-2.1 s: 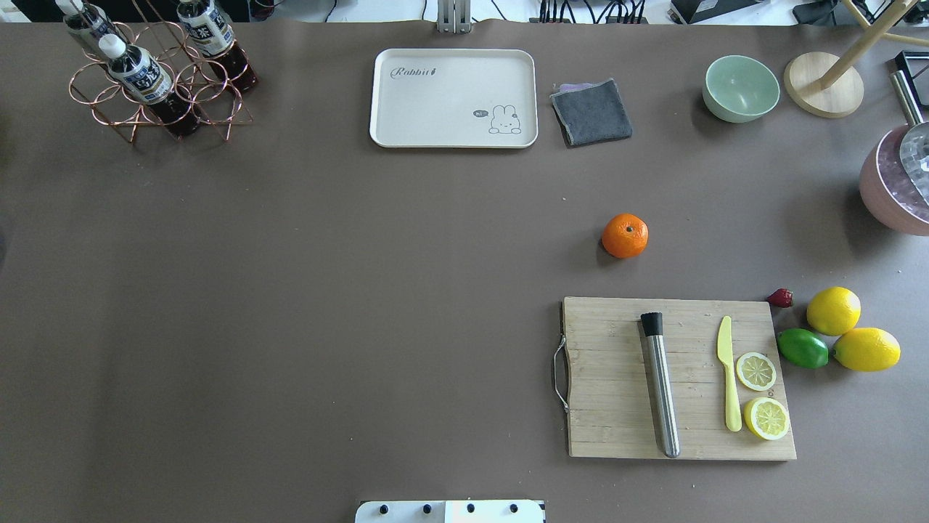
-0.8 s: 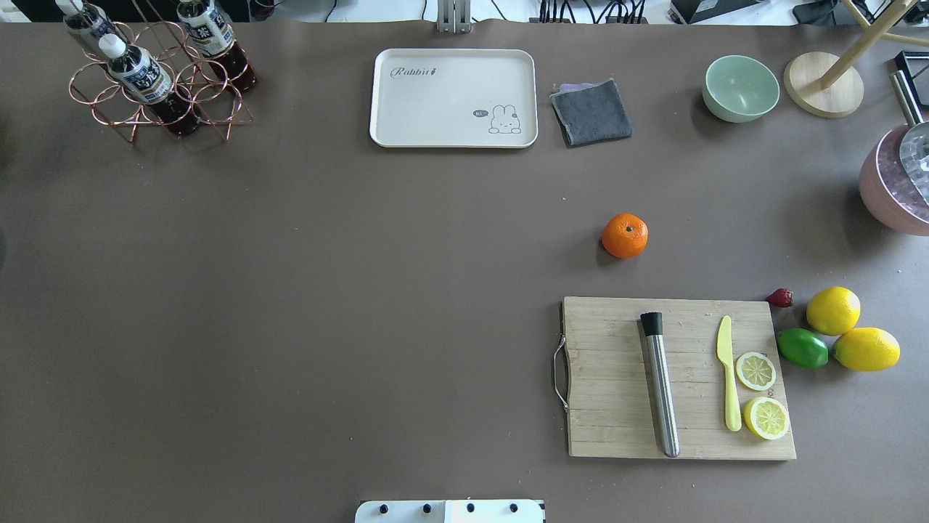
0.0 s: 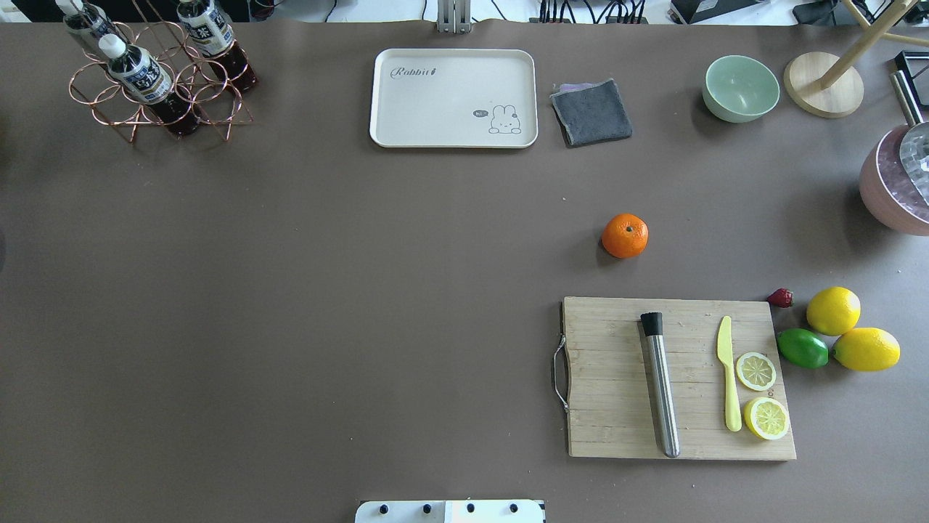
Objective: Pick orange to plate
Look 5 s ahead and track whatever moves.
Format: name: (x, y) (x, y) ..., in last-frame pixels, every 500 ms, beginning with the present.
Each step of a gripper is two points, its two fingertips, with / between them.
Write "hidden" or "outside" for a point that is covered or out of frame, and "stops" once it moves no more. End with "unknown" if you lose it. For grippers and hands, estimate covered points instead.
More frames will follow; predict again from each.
blue plate: hidden hidden (7, 222) (86, 187) (170, 164) (282, 196) (361, 224) (422, 262) (436, 273) (441, 280) (443, 282)
orange: (624, 235) (624, 235) (624, 235) (624, 235) (624, 235) (624, 235) (624, 235) (624, 235) (619, 235) (609, 234) (552, 229)
robot's left gripper: outside outside outside outside (92, 181)/(94, 180) (212, 218)/(214, 217) (296, 245)/(298, 244) (355, 284)/(356, 283) (372, 300)/(374, 299) (375, 305)/(383, 301) (312, 278)/(359, 255)
robot's right gripper: outside outside outside (857, 166)/(899, 152) (732, 181)/(781, 174) (633, 213)/(685, 204) (615, 216)/(663, 207) (610, 225)/(659, 218) (598, 243)/(646, 237) (595, 252)/(632, 247) (536, 230)/(575, 227)

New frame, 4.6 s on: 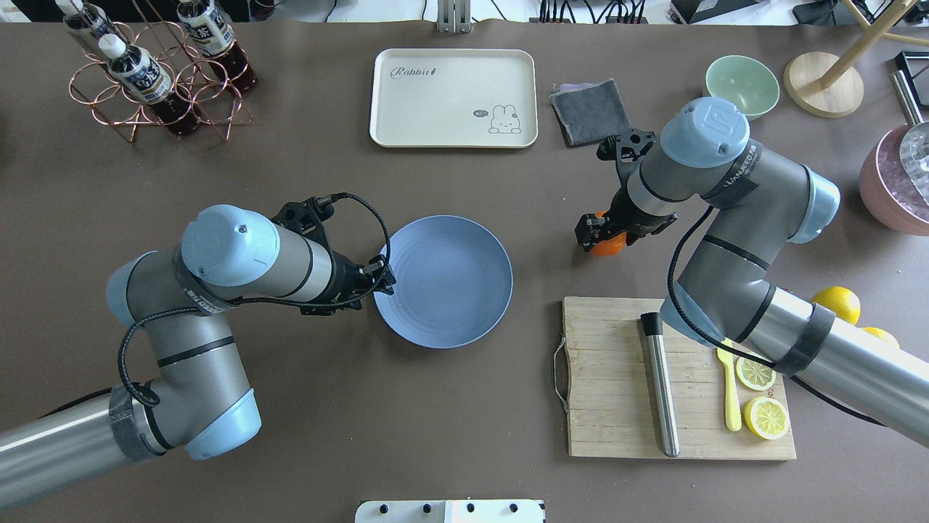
orange: (607, 234) (528, 226) (456, 247) (437, 269) (444, 271) (466, 261) stops
robot's left gripper: (366, 303)/(386, 293) (277, 267)/(325, 247) (187, 244)/(237, 234) (178, 241)/(229, 231) (174, 237)/(225, 227) (36, 197)/(88, 191) outside outside outside outside outside
robot's right gripper: (586, 249)/(623, 244) (501, 229)/(542, 228) (416, 266)/(458, 268) (413, 280)/(456, 281) (420, 282)/(474, 283) (599, 205)/(650, 204) (892, 181)/outside outside outside outside outside

